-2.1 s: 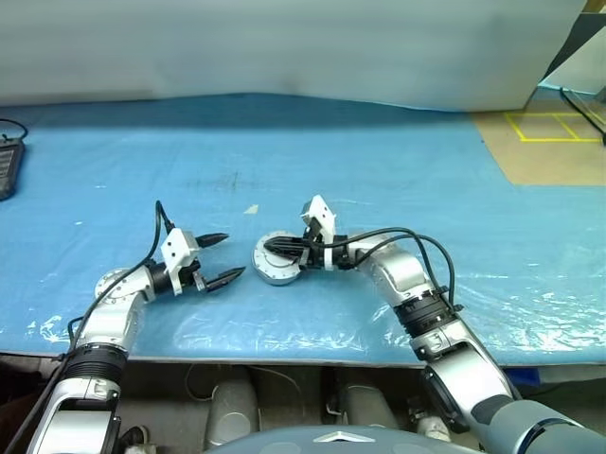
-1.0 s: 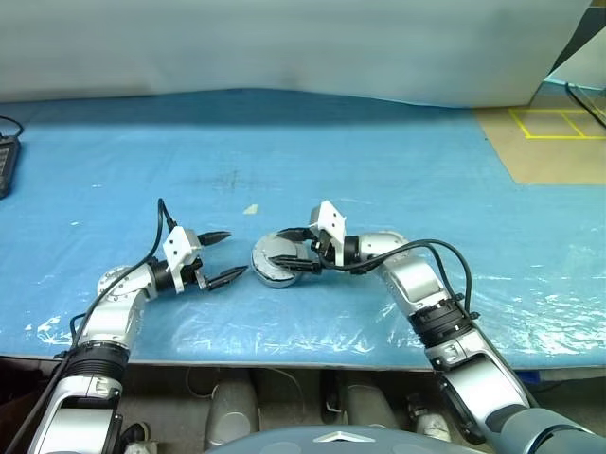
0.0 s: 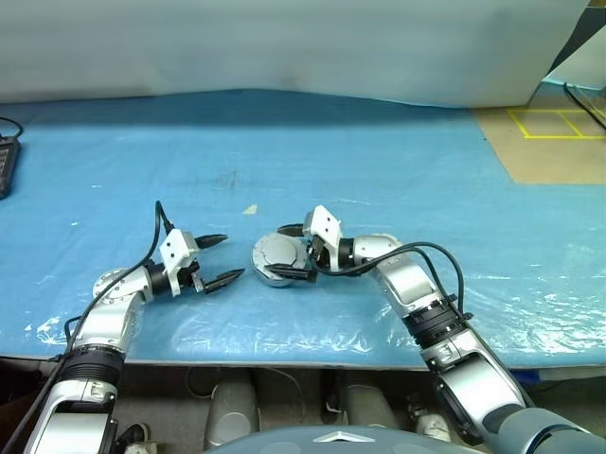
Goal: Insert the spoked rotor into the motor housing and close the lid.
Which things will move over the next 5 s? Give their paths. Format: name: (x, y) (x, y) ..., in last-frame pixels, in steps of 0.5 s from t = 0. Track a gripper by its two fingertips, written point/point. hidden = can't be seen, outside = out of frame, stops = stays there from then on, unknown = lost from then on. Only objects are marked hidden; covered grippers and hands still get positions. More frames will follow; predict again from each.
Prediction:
left gripper: (228, 236)/(245, 270) (228, 237)/(245, 270) (227, 237)/(244, 270) (226, 238)/(244, 270) (226, 238)/(244, 270) (231, 238)/(244, 259) (241, 237)/(244, 241) (258, 245)/(260, 249) stops
right gripper: (276, 230)/(263, 267) (275, 231)/(262, 264) (272, 232)/(262, 261) (272, 230)/(260, 258) (271, 231)/(260, 259) (272, 232)/(261, 260) (273, 232)/(262, 261) (273, 232)/(261, 261) (280, 226)/(265, 263) (298, 226)/(281, 250) (302, 242)/(291, 246)

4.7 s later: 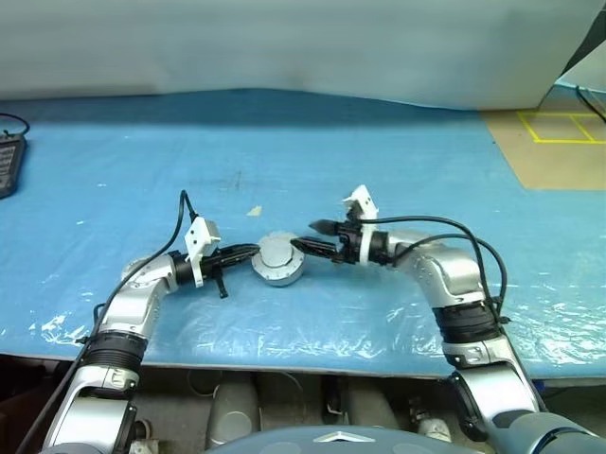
round silver lid: (278, 254) (278, 254) (278, 254) (282, 249) (287, 239) (290, 200) (278, 198) (273, 204) (271, 209) (225, 191) (184, 178)
round silver motor housing: (278, 262) (278, 262) (278, 262) (282, 256) (287, 246) (291, 207) (279, 205) (274, 210) (271, 215) (226, 197) (185, 183)
left gripper: (259, 246)/(260, 250) (259, 244)/(260, 248) (259, 243)/(260, 247) (253, 238)/(255, 241) (243, 229)/(247, 232) (254, 206)/(259, 211) (270, 196)/(265, 209) (279, 194)/(271, 211) (277, 199)/(271, 214) (229, 182)/(225, 196) (188, 169)/(187, 183)
right gripper: (309, 225)/(290, 241) (297, 253)/(293, 249) (299, 258)/(296, 253) (304, 253)/(301, 248) (311, 241)/(308, 236) (316, 205)/(314, 199) (306, 201)/(303, 194) (300, 204)/(297, 197) (308, 198)/(304, 187) (320, 208)/(317, 200) (323, 211)/(320, 205)

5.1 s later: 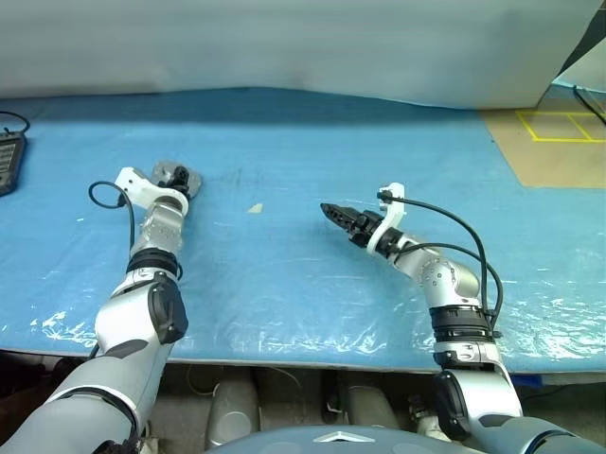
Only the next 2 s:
round silver lid: (177, 176) (178, 178) (167, 183) stops
round silver motor housing: (178, 182) (179, 185) (168, 190) stops
left gripper: (182, 167)/(181, 182) (134, 151)/(160, 145) (222, 186)/(248, 202) (263, 210)/(282, 240) (265, 211)/(284, 242)
right gripper: (323, 210)/(320, 204) (343, 194)/(327, 194) (370, 192)/(346, 206) (363, 200)/(340, 222) (358, 201)/(336, 223)

